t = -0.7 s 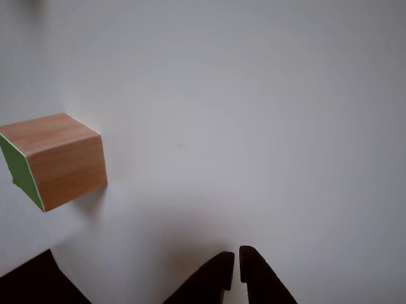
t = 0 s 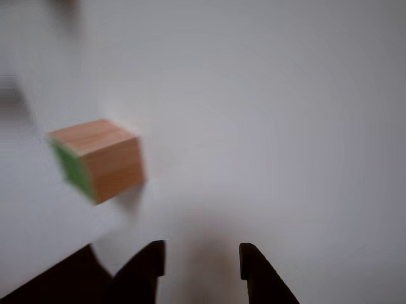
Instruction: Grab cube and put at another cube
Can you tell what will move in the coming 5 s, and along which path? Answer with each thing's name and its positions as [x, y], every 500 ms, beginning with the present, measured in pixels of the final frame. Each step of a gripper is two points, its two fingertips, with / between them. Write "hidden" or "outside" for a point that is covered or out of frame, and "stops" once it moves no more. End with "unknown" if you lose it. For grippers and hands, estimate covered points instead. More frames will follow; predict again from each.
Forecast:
wooden cube with green top: [99, 160] [109, 122] [118, 85] [135, 70] [168, 142] [177, 189] [175, 215] [170, 235] [169, 239] stops
black gripper: [162, 241]/[243, 244] [128, 245]/[243, 244] [94, 250]/[243, 243] [63, 254]/[243, 243] [49, 257]/[243, 243] [47, 258]/[243, 243] [64, 253]/[243, 243] [86, 248]/[243, 243] [91, 246]/[243, 243] stops

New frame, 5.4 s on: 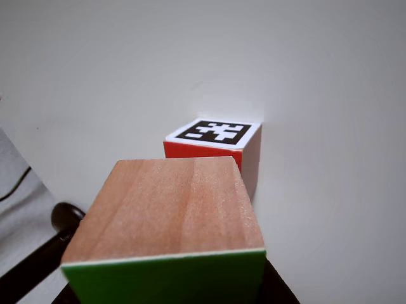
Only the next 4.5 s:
wooden cube with green top: [169, 239] [167, 238] [164, 219] [147, 191] [110, 46] hidden hidden hidden hidden hidden
black gripper: [91, 246]/[243, 243] [89, 246]/[243, 243] [79, 249]/[243, 242] [46, 258]/[243, 241] [37, 261]/[243, 243] [69, 255]/[243, 243] [178, 243]/[243, 244] [231, 252]/[243, 246] stops

